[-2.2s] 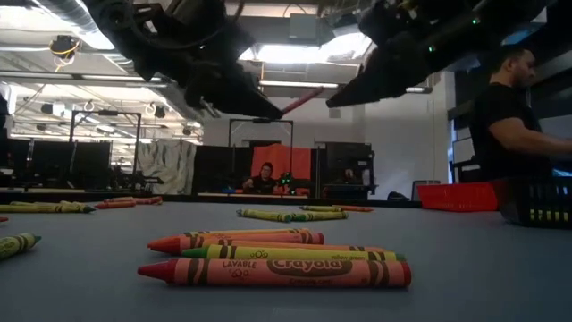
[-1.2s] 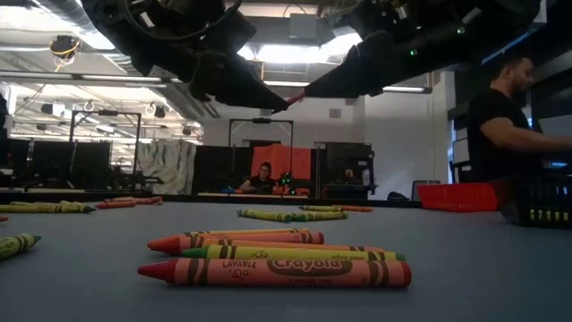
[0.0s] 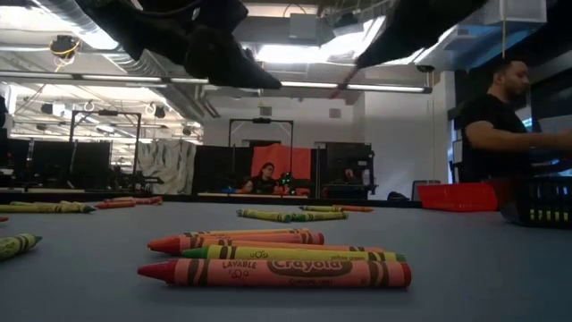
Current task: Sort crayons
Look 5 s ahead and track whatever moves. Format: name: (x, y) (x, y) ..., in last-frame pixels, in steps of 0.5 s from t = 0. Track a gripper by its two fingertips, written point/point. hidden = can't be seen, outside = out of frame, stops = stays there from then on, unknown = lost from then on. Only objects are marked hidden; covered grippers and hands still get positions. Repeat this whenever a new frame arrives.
red crayon: (345, 81) (479, 79) hidden hidden hidden hidden hidden hidden hidden hidden hidden
green crayon: (320, 208) (320, 208) (320, 208) (320, 208) (320, 208) (320, 208) (320, 208) (320, 208) (320, 204) (319, 197) (326, 184)
robot's left gripper: (280, 86)/(277, 85) (277, 93)/(273, 93) (277, 92)/(274, 92) (277, 94)/(274, 95) (276, 97)/(272, 99) (275, 104)/(272, 106) (266, 108)/(261, 108) (249, 112)/(246, 111) stops
robot's right gripper: (362, 63)/(361, 63) (485, 42)/(483, 46) outside outside (545, 91)/(540, 112) (371, 140)/(376, 138) (324, 185)/(331, 184) (319, 187)/(327, 186) (317, 215)/(325, 215) (320, 215)/(320, 215) (321, 183)/(321, 183)

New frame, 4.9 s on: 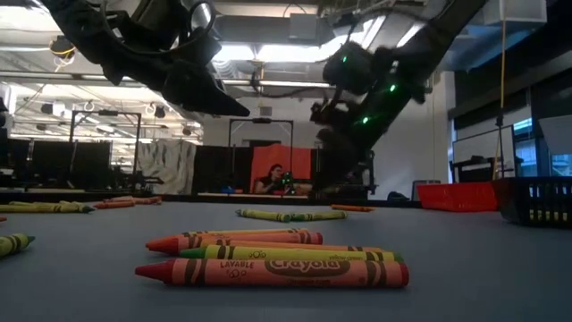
green crayon: (319, 191) (371, 145) (472, 115) hidden hidden hidden hidden hidden hidden hidden hidden
green crayon: (321, 216) (321, 216) (321, 216) (321, 216) (321, 216) (321, 216) (321, 216) (321, 216) (321, 216) (329, 217) (337, 217)
robot's right gripper: (317, 187)/(317, 187) (369, 142)/(369, 143) (472, 114)/(472, 115) outside outside (504, 112)/(501, 120) (399, 106)/(393, 112) (345, 168)/(335, 171) (333, 204)/(322, 204) (333, 222)/(321, 219) (330, 227)/(328, 226)

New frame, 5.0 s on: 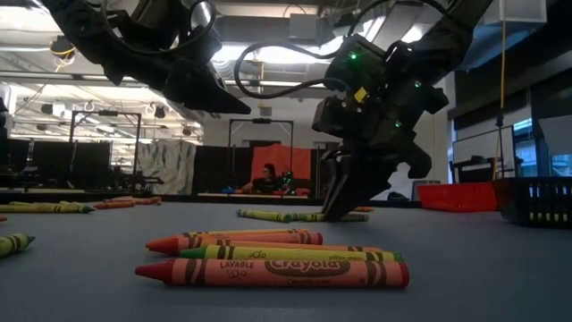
green crayon: (337, 217) (388, 167) (445, 130) (526, 145) hidden hidden hidden hidden hidden hidden hidden
green crayon: (309, 216) (309, 216) (309, 216) (309, 216) (309, 216) (309, 216) (309, 216) (309, 216) (310, 216) (313, 216) (325, 216)
robot's right gripper: (330, 227)/(328, 226) (372, 188)/(369, 188) (442, 121)/(441, 123) (518, 145)/(516, 146) outside (491, 119)/(486, 134) (387, 133)/(380, 135) (335, 183)/(329, 183) (312, 211)/(303, 211) (315, 223)/(310, 222) (334, 234)/(332, 234)

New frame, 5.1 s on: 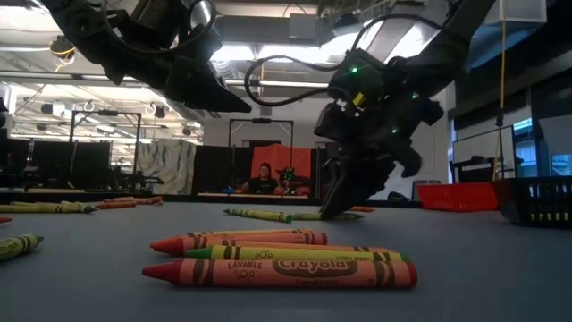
green crayon: (327, 216) (405, 162) (490, 126) (533, 123) hidden hidden hidden hidden hidden hidden hidden
robot's right gripper: (336, 227)/(335, 227) (405, 158)/(403, 159) (495, 123)/(493, 125) (570, 152)/(568, 152) outside (484, 109)/(478, 117) (381, 144)/(380, 146) (302, 177)/(307, 179) (264, 196)/(273, 195) (267, 218)/(277, 214) (271, 218)/(274, 217)

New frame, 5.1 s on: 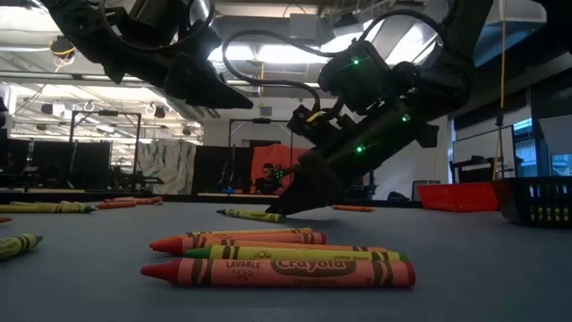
green crayon: (245, 214) (267, 182) (307, 153) (405, 138) (454, 148) (503, 158) (542, 166) hidden hidden hidden hidden
robot's right gripper: (272, 218)/(274, 217) (277, 206)/(278, 205) (327, 151)/(327, 151) (446, 120)/(446, 120) (557, 108)/(555, 108) outside outside (523, 82)/(520, 94) (402, 114)/(410, 117) (354, 176)/(362, 176) (351, 207)/(358, 207)

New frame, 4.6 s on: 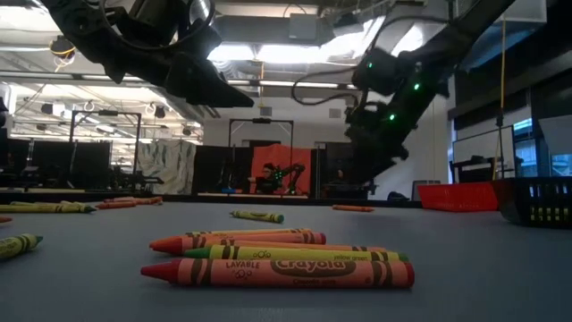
orange crayon: (353, 208) (353, 208) (352, 204) (367, 186) (410, 160) (433, 155) (443, 182) hidden hidden hidden hidden
robot's left gripper: (253, 104)/(251, 103) (253, 104)/(251, 103) (253, 104)/(251, 103) (253, 104)/(251, 103) (253, 104)/(251, 103) (253, 104)/(251, 103) (253, 104)/(251, 103) (252, 106)/(250, 105) (240, 126)/(233, 123) (243, 179)/(235, 178) (251, 214)/(240, 214)
robot's right gripper: (349, 183)/(358, 183) (351, 209)/(359, 208) (355, 208)/(356, 208) (361, 170)/(362, 170) (411, 145)/(412, 144) (433, 154)/(434, 154) (445, 180)/(446, 179) (437, 178)/(447, 171) (368, 135)/(377, 133) (311, 119)/(320, 119) (309, 127)/(317, 125)

